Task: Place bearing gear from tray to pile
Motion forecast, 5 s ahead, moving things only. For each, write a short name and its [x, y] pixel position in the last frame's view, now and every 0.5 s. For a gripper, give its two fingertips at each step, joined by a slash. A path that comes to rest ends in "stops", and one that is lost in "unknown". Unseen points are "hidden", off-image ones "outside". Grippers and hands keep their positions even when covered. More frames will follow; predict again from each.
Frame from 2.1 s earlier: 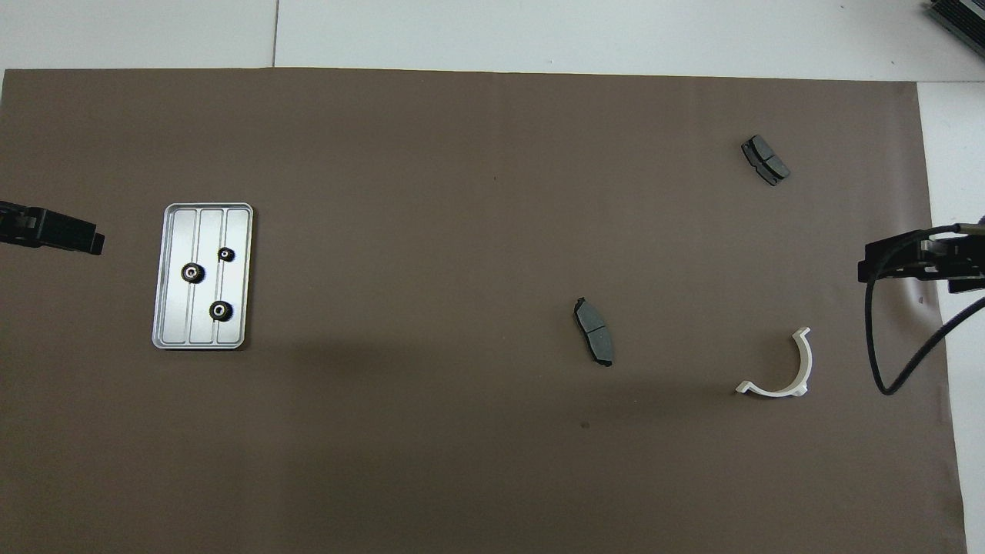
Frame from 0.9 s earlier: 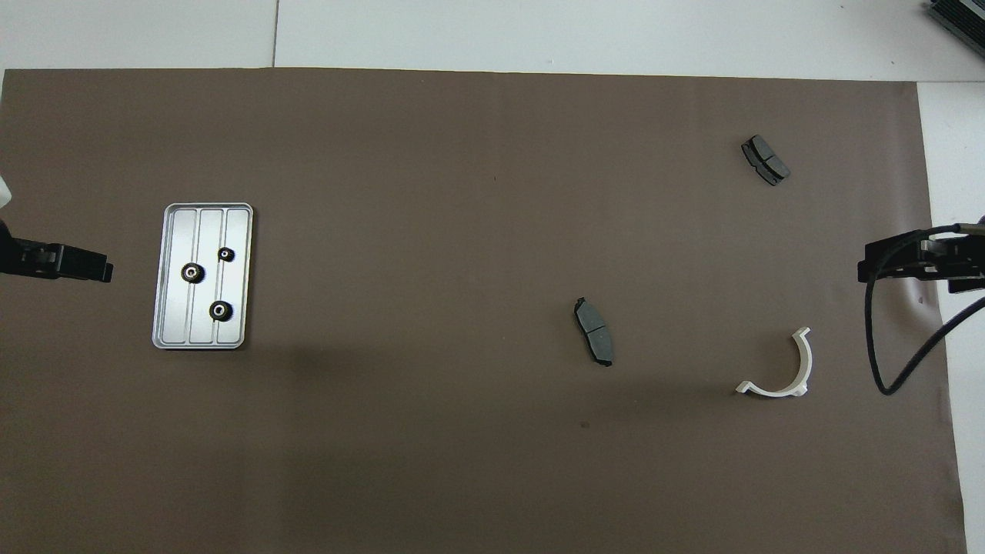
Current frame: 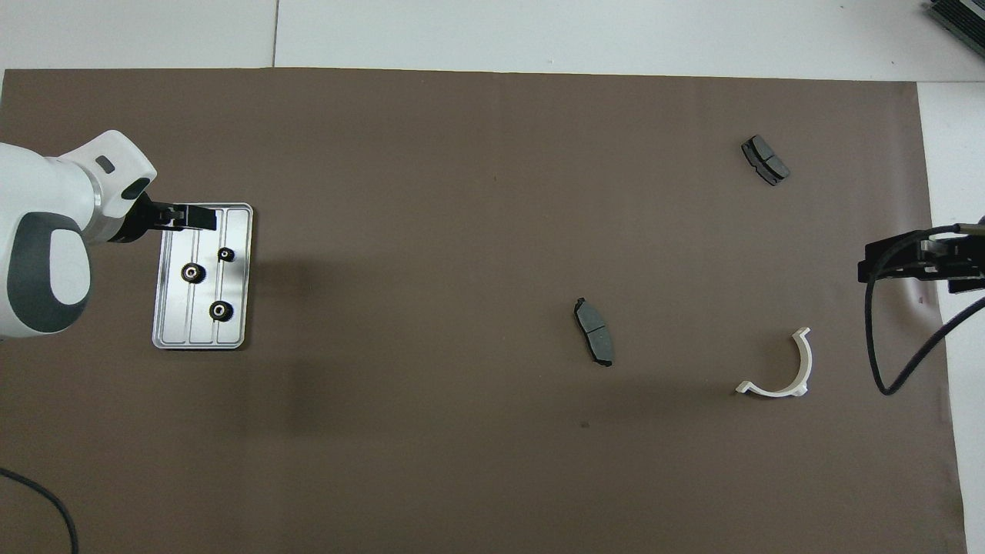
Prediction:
small black bearing gear: [225, 254] [225, 254] [225, 254] [225, 254] [225, 254] [225, 254] [225, 254] [225, 254] [225, 253] [231, 246] [276, 232]
robot's left gripper: [208, 220]/[150, 219] [221, 225]/[168, 225] [224, 239]/[192, 239] [234, 247]/[206, 247] [240, 252]/[213, 252] [238, 253]/[215, 253] [234, 253]/[215, 253] [231, 253]/[217, 253] [231, 253]/[217, 253] [229, 247]/[215, 246] [283, 231]/[268, 233]

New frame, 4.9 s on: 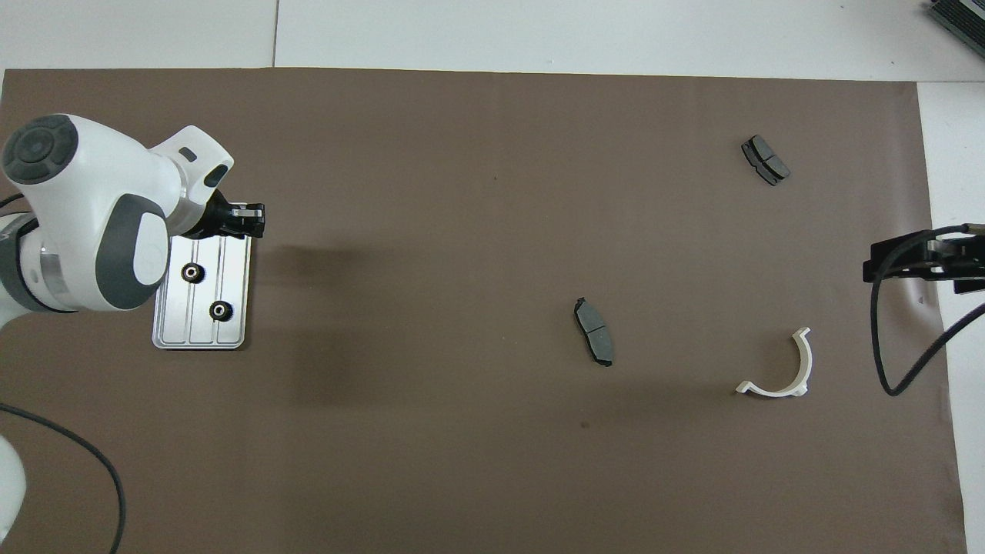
small black bearing gear: [251, 229] [366, 242] hidden hidden hidden [476, 300] [476, 300] hidden hidden hidden hidden
robot's left gripper: [255, 228]/[240, 230] [362, 246]/[348, 251] [449, 278]/[435, 284] [482, 296]/[469, 302] [478, 260]/[433, 284] [335, 214]/[278, 234] [233, 228]/[175, 232] [206, 250]/[150, 252] [214, 261]/[162, 263] [210, 264]/[179, 265] [204, 264]/[184, 264]
robot's right gripper: [955, 281]/[869, 271] [915, 262]/[836, 253] [852, 252]/[782, 246] [786, 230]/[724, 225] [730, 227]/[669, 221] [640, 245]/[581, 238] [542, 283]/[485, 278] [515, 292]/[466, 291] [495, 297]/[461, 297] stops

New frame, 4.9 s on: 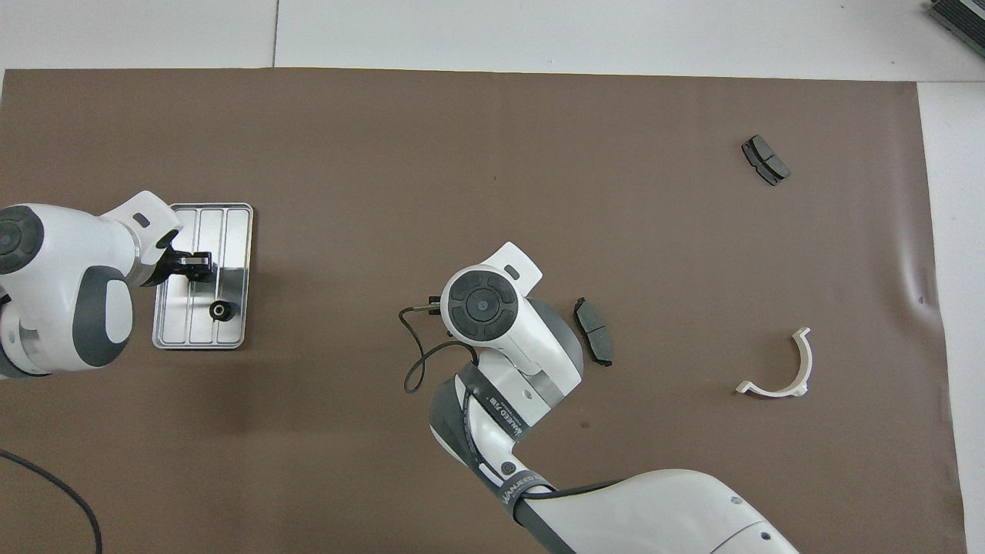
black bearing gear with silver centre: [195, 272] [197, 261] [240, 254] [334, 256] [403, 268] hidden hidden [473, 312] [473, 312] [473, 312] hidden
robot's left gripper: [204, 264]/[184, 264] [204, 262]/[184, 262] [228, 235]/[207, 238] [342, 247]/[322, 254] [441, 286]/[420, 294] [475, 301]/[454, 309] [465, 277]/[416, 298] [348, 236]/[306, 252] [254, 248]/[213, 252] [225, 285]/[187, 286] [230, 309]/[192, 308]
robot's right gripper: [492, 303]/[463, 304] [490, 304]/[467, 304] [486, 302]/[473, 302] [558, 254]/[543, 253] [692, 205]/[678, 202] [706, 193]/[694, 191] [704, 197]/[691, 194] [721, 196]/[673, 186] [655, 209]/[599, 205] [539, 271]/[482, 269] [502, 298]/[448, 299]

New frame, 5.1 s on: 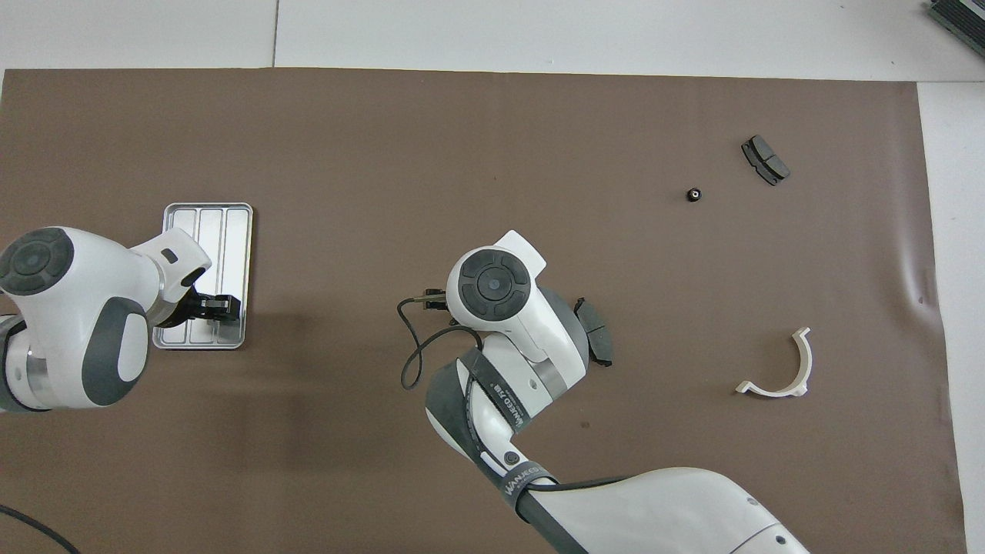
black bearing gear with silver centre: [220, 311] [220, 311] [220, 311] [220, 311] [220, 310] [221, 279] [322, 280] hidden hidden hidden hidden
robot's left gripper: [231, 311]/[193, 311] [227, 306]/[191, 307] [231, 306]/[198, 309] [228, 305]/[202, 308] [226, 305]/[205, 307] [227, 270]/[205, 273] [324, 268]/[302, 276] [434, 310]/[413, 319] [492, 318]/[471, 327] [507, 300]/[487, 309] [497, 274]/[457, 293]
robot's right gripper: [502, 300]/[449, 301] [499, 314]/[448, 316] [493, 315]/[458, 316] [484, 315]/[465, 315] [525, 289]/[504, 287] [670, 232]/[648, 232] [772, 234]/[752, 236] [762, 239]/[743, 240] [754, 233]/[734, 234] [773, 217]/[722, 219] [740, 217]/[683, 214]

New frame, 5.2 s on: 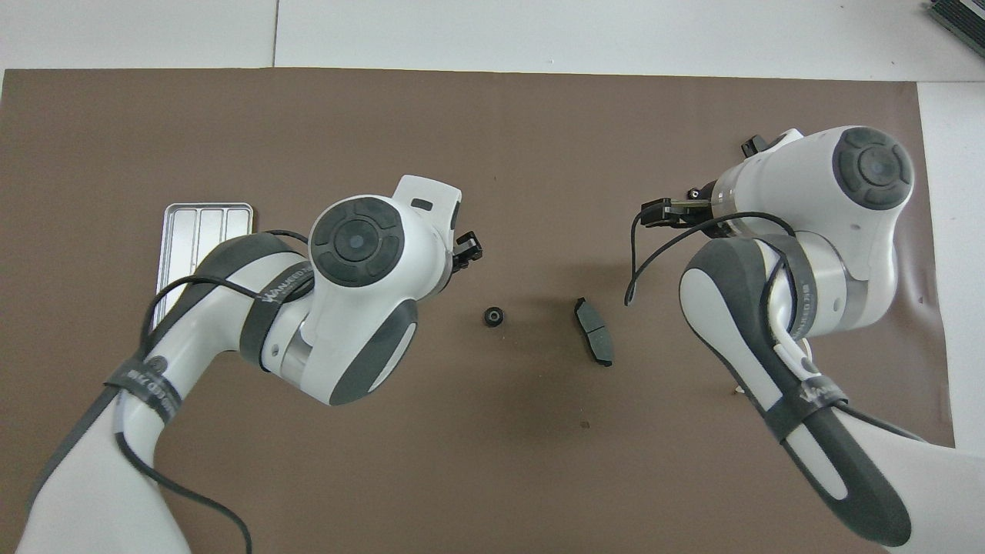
robot's left gripper: [459, 259]/[418, 282] [307, 258]/[254, 276] [143, 276]/[75, 284] [102, 273]/[21, 279] [103, 262]/[22, 267] [122, 249]/[41, 251] stops
robot's right gripper: [707, 222]/[650, 220] [597, 260]/[539, 261] [519, 303]/[464, 306] [519, 307]/[466, 312] [511, 320]/[467, 325] [509, 318]/[476, 323] [504, 317]/[485, 319] [529, 297]/[509, 298] [663, 241]/[642, 242] [732, 246]/[712, 249] [727, 244]/[708, 246]

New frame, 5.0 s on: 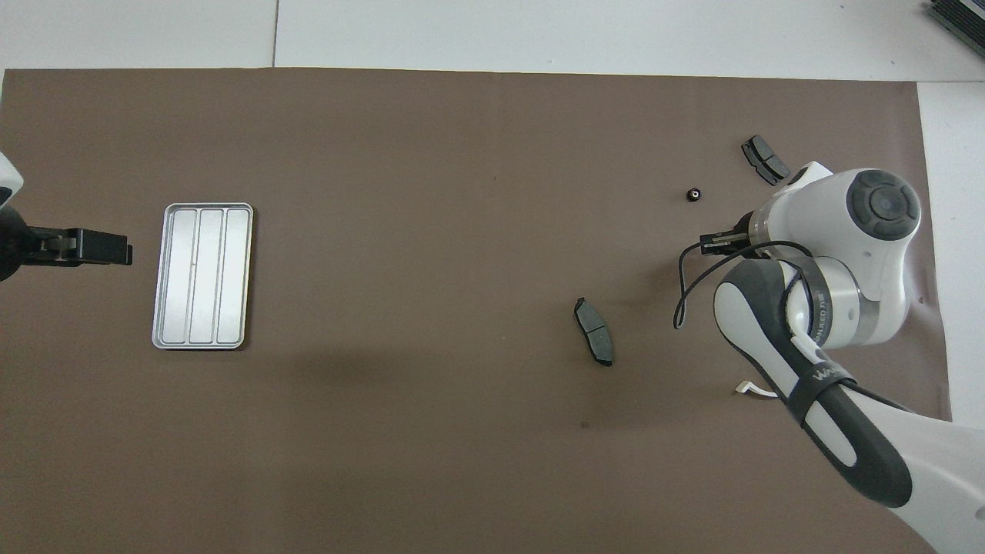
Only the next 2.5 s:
robot's left gripper: [122, 253]/[41, 255] [127, 253]/[46, 254] [127, 253]/[46, 254] [127, 253]/[46, 254] [129, 256]/[47, 257] [134, 272]/[54, 273]
robot's right gripper: [729, 244]/[709, 246] [717, 249]/[694, 251] [741, 233]/[688, 234] [798, 216]/[735, 213] [887, 247]/[812, 242] [936, 257]/[854, 256]

